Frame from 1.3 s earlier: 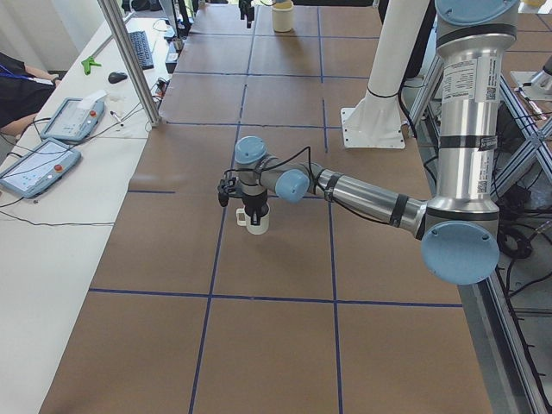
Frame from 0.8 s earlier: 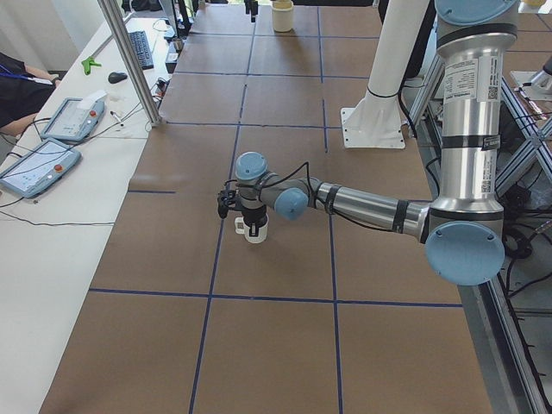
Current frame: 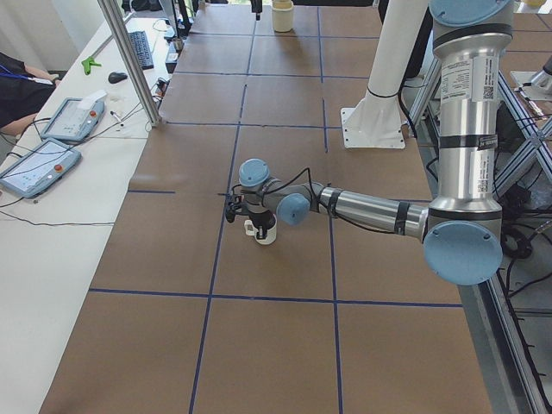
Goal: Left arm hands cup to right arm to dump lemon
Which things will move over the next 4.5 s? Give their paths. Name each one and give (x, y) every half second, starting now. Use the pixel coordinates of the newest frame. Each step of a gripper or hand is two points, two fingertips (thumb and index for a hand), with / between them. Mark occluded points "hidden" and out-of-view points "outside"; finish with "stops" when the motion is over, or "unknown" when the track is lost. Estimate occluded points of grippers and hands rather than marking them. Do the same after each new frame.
human hand on the right: (56, 81)/(60, 84) (55, 81)/(60, 83) (55, 80)/(60, 83) (49, 82)/(54, 87) (43, 85)/(46, 92) (36, 88)/(38, 96) (34, 89)/(36, 98) (32, 90)/(33, 99) (34, 89)/(36, 97) (38, 87)/(39, 95)
robot's left gripper: (264, 236)/(264, 235) (265, 241)/(265, 234) (261, 247)/(265, 224) (251, 274)/(258, 248) (270, 297)/(274, 266) (276, 297)/(280, 265) (280, 295)/(283, 264) (285, 298)/(287, 266) stops
robot's right gripper: (259, 21)/(255, 15) (260, 22)/(256, 15) (265, 17)/(260, 10) (277, 7)/(273, 0) (287, 5)/outside (292, 4)/outside (289, 3)/outside stops

